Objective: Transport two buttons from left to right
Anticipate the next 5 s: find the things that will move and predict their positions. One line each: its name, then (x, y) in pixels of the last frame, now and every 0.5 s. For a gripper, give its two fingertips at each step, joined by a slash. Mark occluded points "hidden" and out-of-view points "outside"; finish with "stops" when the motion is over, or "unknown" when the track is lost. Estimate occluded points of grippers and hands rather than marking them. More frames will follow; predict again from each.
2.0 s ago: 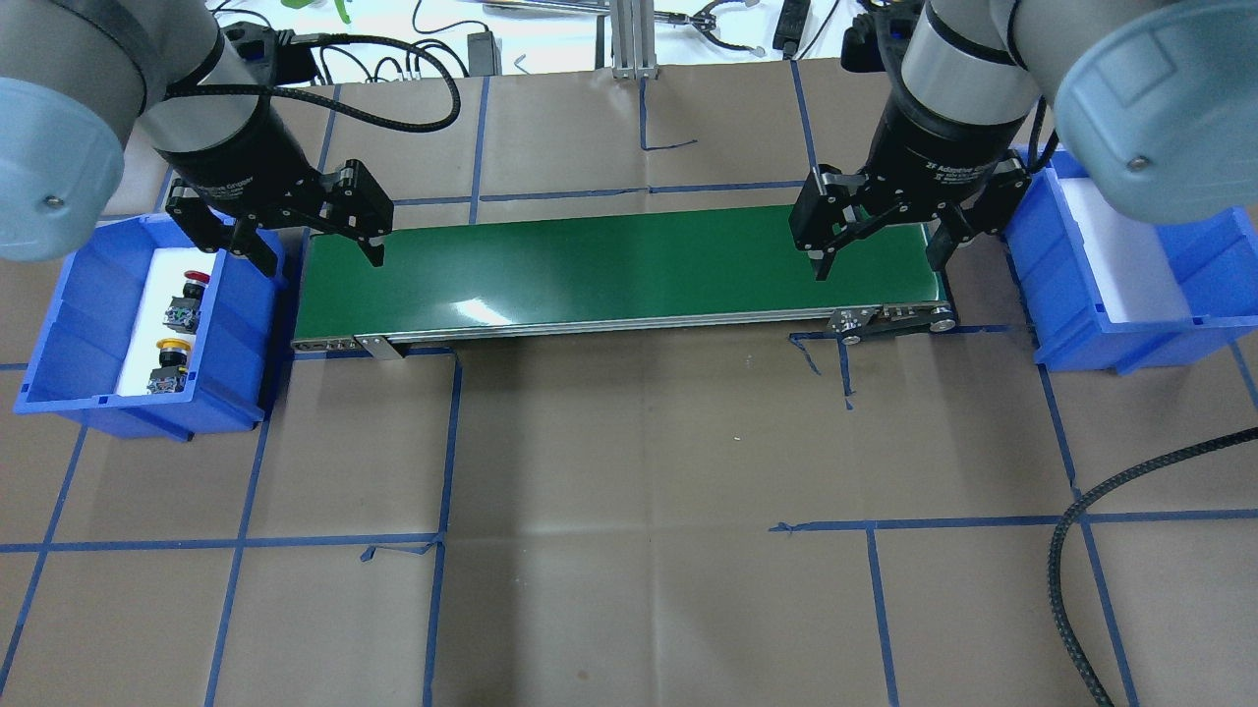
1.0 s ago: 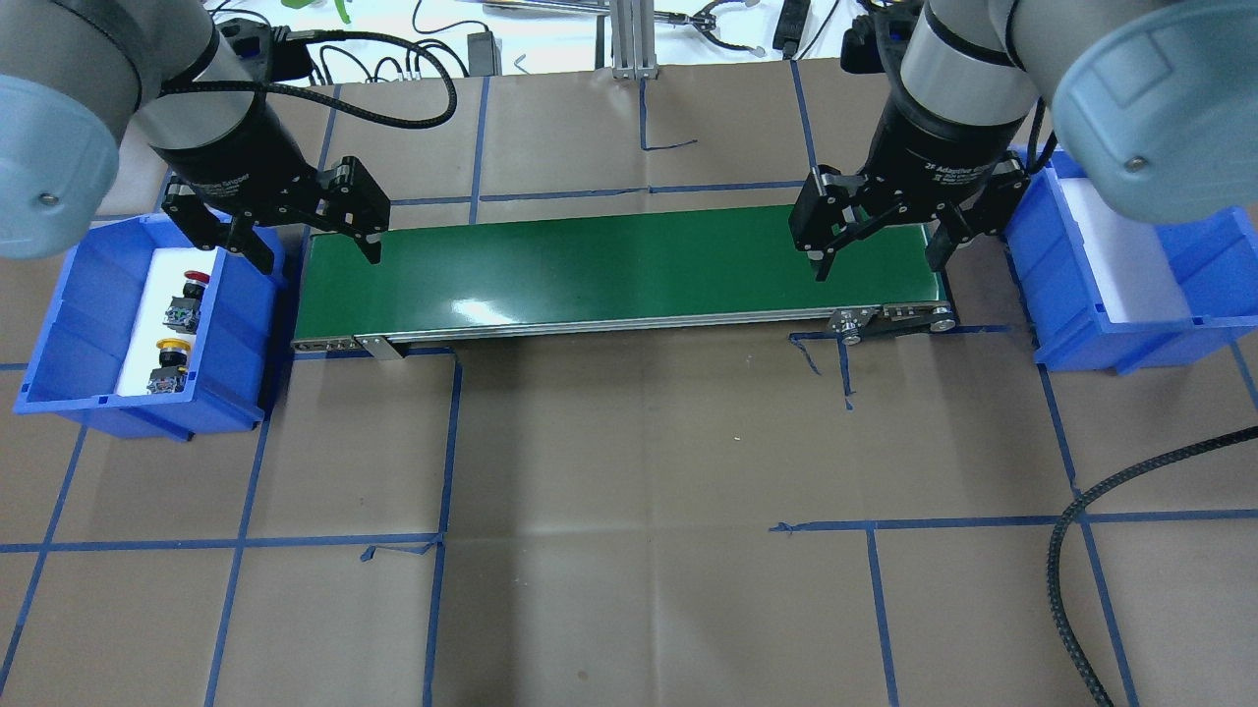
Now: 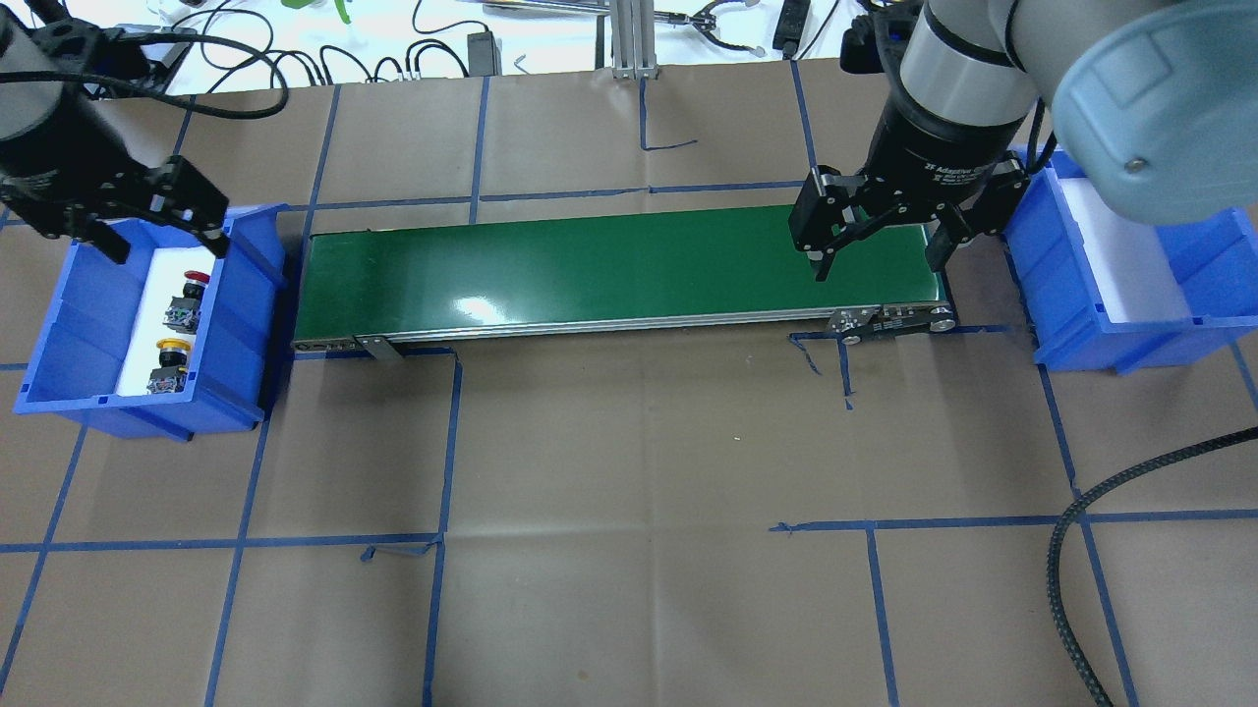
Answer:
yellow-capped push button: (169, 365) (169, 365) (169, 365) (169, 365) (169, 365) (169, 365) (169, 365) (169, 365) (169, 365) (121, 330) (77, 257)
robot's left gripper: (99, 260)/(191, 256) outside/(63, 300) outside/(74, 312) (58, 343)/(133, 339) (99, 353)/(169, 351) (126, 351)/(193, 350) (144, 365)/(210, 365) (148, 365)/(206, 364) (159, 364)/(187, 362) (110, 322)/(141, 321) (65, 252)/(99, 252)

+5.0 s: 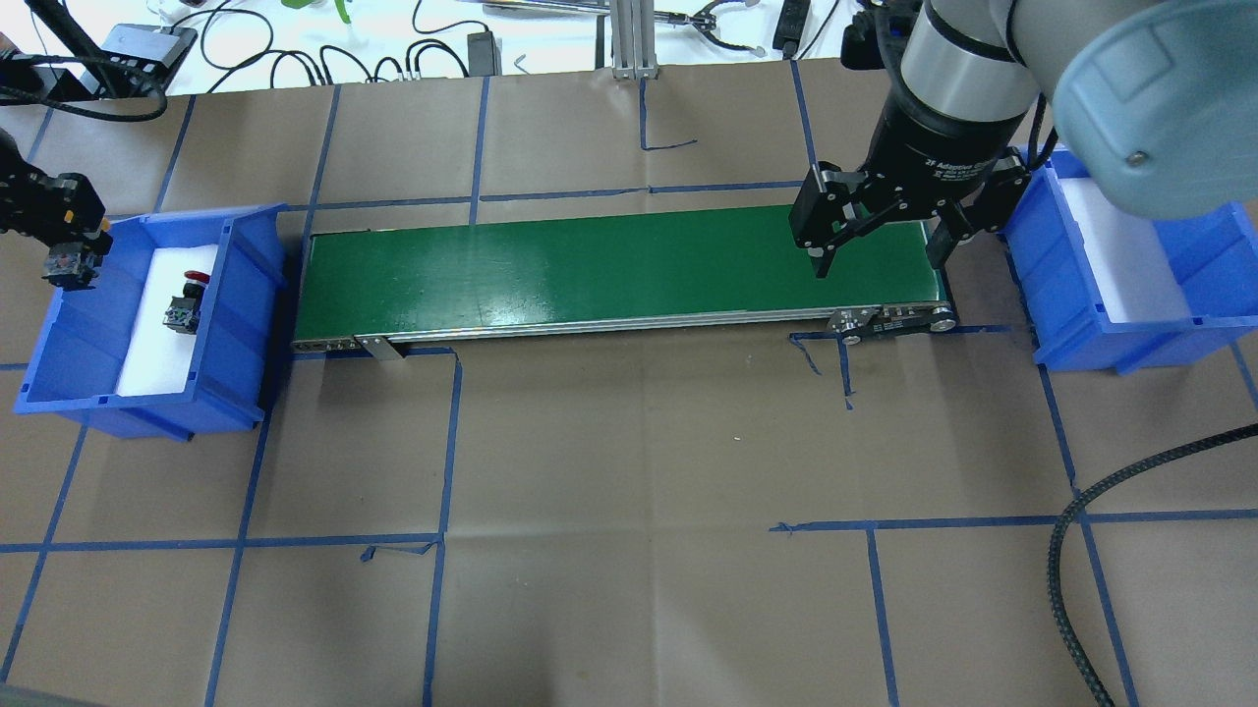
yellow-capped push button: (77, 257) (223, 228) (357, 236) (391, 261) (403, 273) (424, 274) (442, 274) (458, 273) (472, 271) (490, 270) (510, 269)
robot's left gripper: (65, 252)/(99, 252) (215, 210)/(249, 209) (354, 226)/(385, 224) (383, 260)/(412, 258) (387, 270)/(418, 268) (349, 233)/(420, 230) (298, 195)/(381, 191) (218, 186)/(302, 183) (95, 208)/(175, 209) (52, 239)/(129, 238) (99, 254)/(169, 252)

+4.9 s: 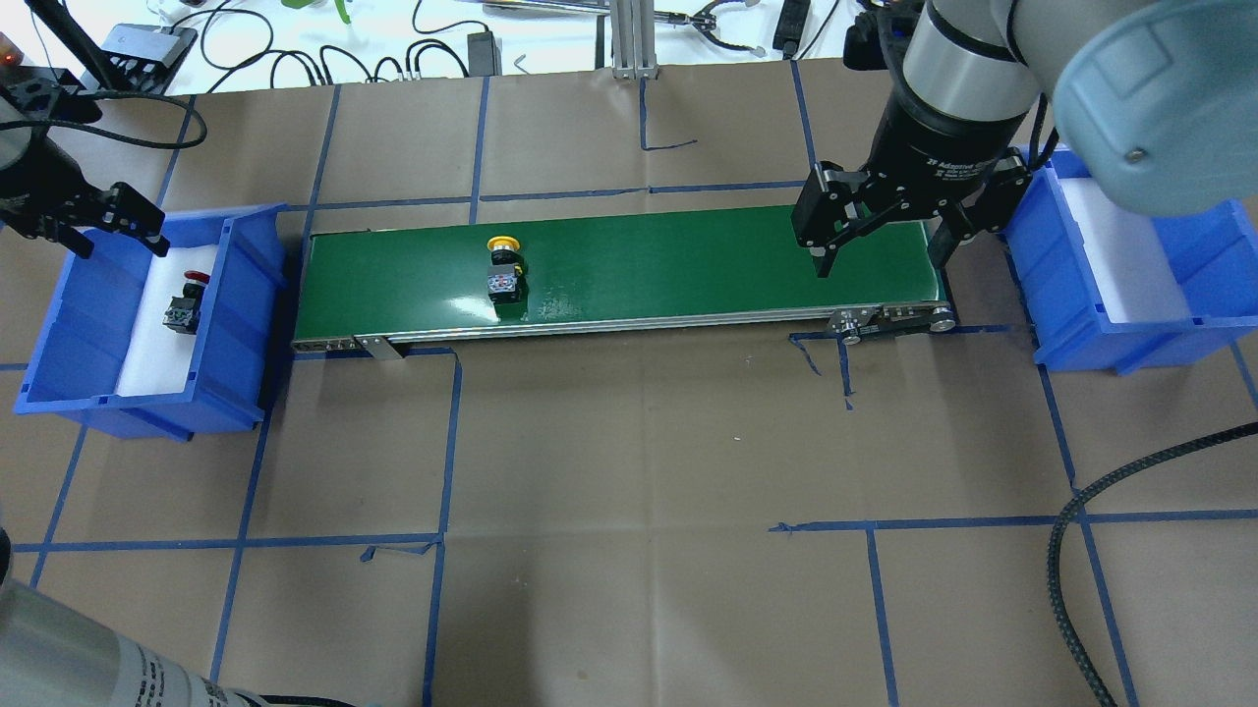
yellow-capped push button: (505, 269) (521, 269) (538, 268) (556, 265) (573, 265) (590, 264) (607, 263) (625, 261) (639, 261) (658, 259) (680, 257)
red-capped push button: (187, 300) (187, 300) (187, 300) (187, 300) (184, 298) (153, 279) (111, 254) (69, 229) (87, 226) (197, 206) (322, 208)
robot's left gripper: (85, 249)/(157, 247) (124, 268)/(191, 266) (152, 292)/(216, 291) (159, 297)/(219, 295) (173, 293)/(200, 292) (145, 267)/(174, 267) (76, 229)/(107, 228) (46, 218)/(79, 217) (98, 212)/(131, 210) (215, 189)/(249, 185) (301, 202)/(335, 196)

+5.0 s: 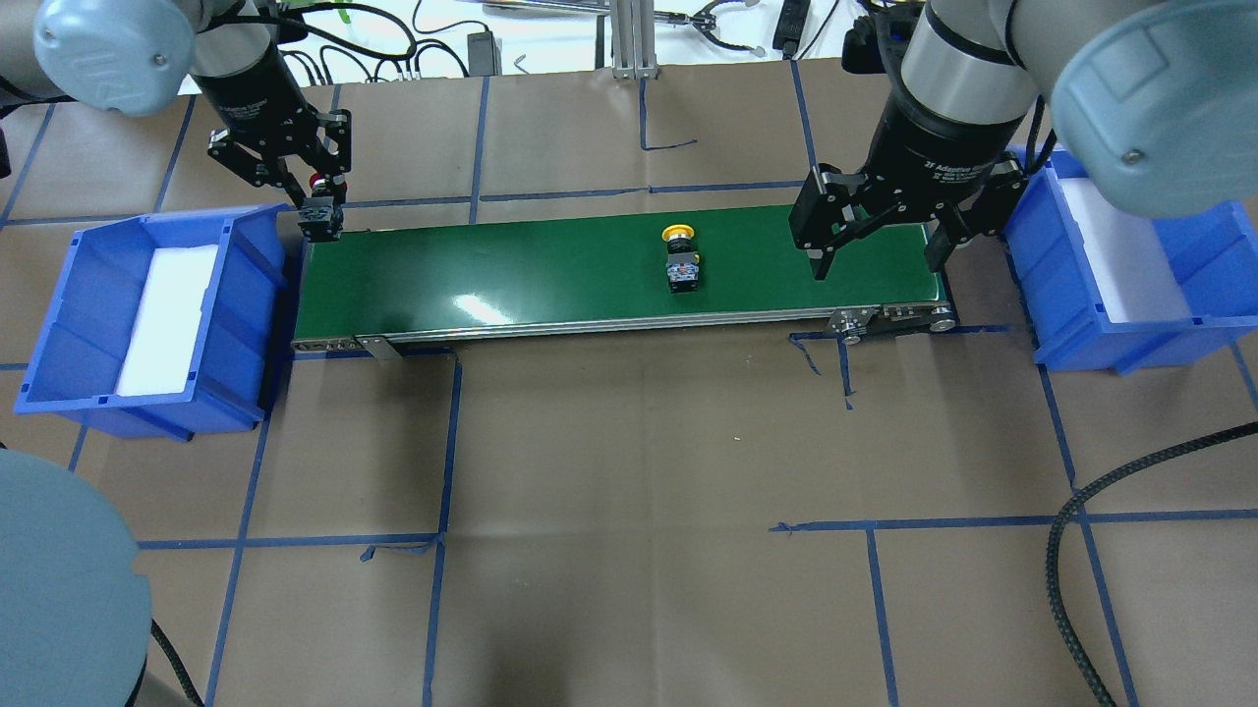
yellow-capped push button: (680, 257) (698, 256) (713, 255) (729, 254) (752, 253) (772, 252) (788, 251) (807, 249) (825, 247) (837, 248) (857, 235)
red-capped push button: (322, 208) (358, 244) (377, 262) (393, 269) (418, 273) (438, 272) (454, 271) (471, 269) (489, 267) (507, 267) (519, 265)
robot's left gripper: (301, 202)/(335, 196) (347, 242)/(377, 236) (363, 263)/(392, 257) (341, 254)/(404, 241) (311, 227)/(386, 212) (304, 240)/(393, 228) (287, 262)/(381, 252) stops
robot's right gripper: (821, 269)/(926, 263) (822, 270)/(927, 264) (823, 270)/(928, 264) (822, 270)/(927, 263) (811, 252)/(911, 245) (816, 213)/(904, 213) (829, 184)/(909, 186) (799, 206)/(873, 206) (791, 228)/(861, 228) (796, 249)/(859, 248) (838, 249)/(870, 248)

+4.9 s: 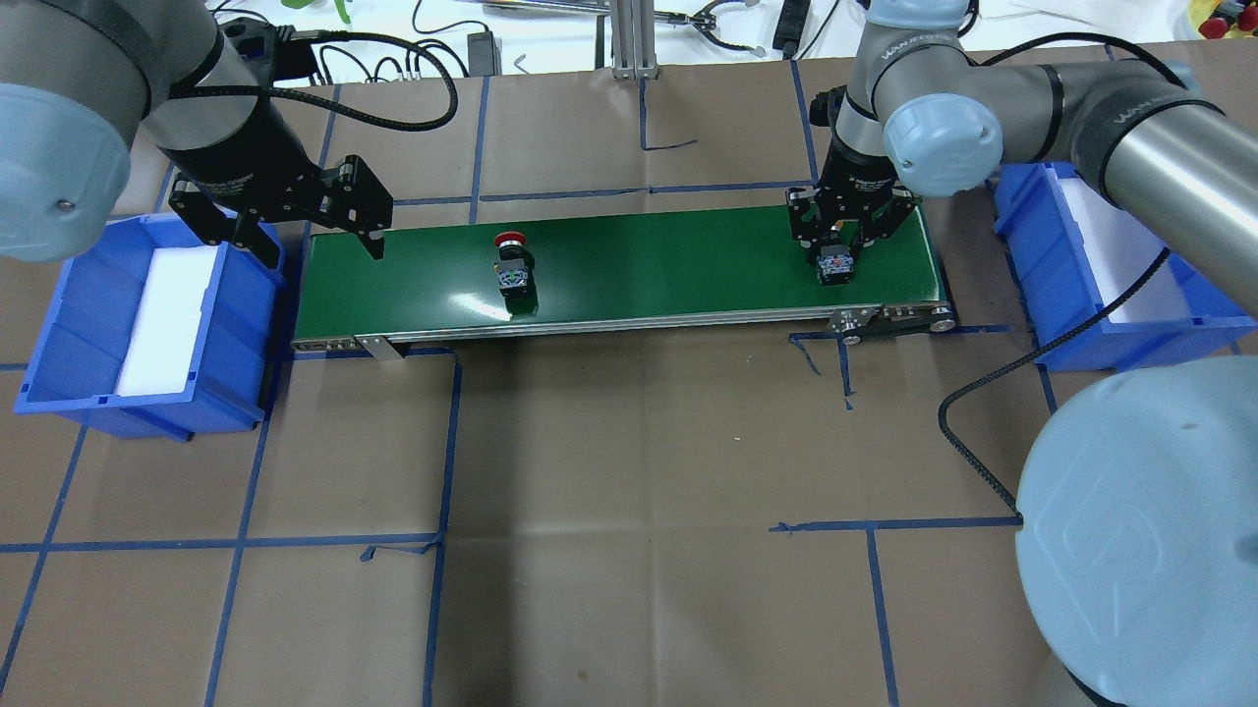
yellow-capped push button: (833, 249) (914, 198) (997, 200) (1080, 211) (1164, 222) (1150, 246) (1136, 270) (1124, 291) stops
red-capped push button: (513, 265) (535, 265) (553, 264) (569, 263) (586, 261) (604, 260) (621, 258) (639, 257) (656, 255) (673, 255) (690, 254)
robot's right gripper: (825, 254)/(858, 254) (888, 205)/(923, 203) (1091, 139)/(1130, 137) (1187, 180)/(1224, 180) (1145, 230)/(1180, 230) (1110, 271)/(1143, 272) (1115, 290)/(1148, 292) (1100, 293)/(1161, 297) (1112, 257)/(1189, 260) (1147, 167)/(1240, 164) (1004, 133)/(1098, 123)

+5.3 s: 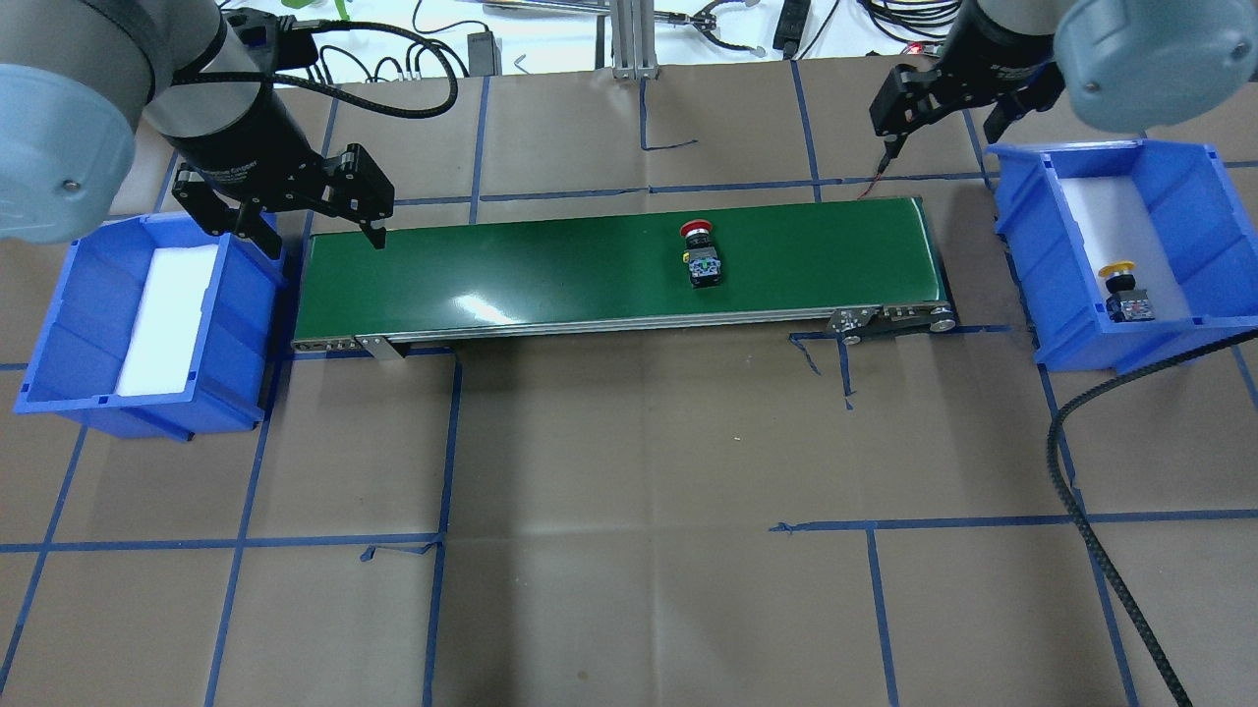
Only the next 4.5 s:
red-capped push button: (700, 253) (717, 252) (734, 251) (751, 249) (769, 248) (786, 247) (796, 247) (821, 236) (896, 194) (1082, 150)
robot's right gripper: (893, 148)/(984, 136) (844, 177)/(932, 167) (829, 210)/(912, 203) (792, 215)/(868, 218) (773, 218)/(846, 226) (760, 235)/(830, 241) (771, 255)/(838, 259) (804, 255)/(836, 256) (909, 196)/(945, 195) (1070, 161)/(1109, 158)

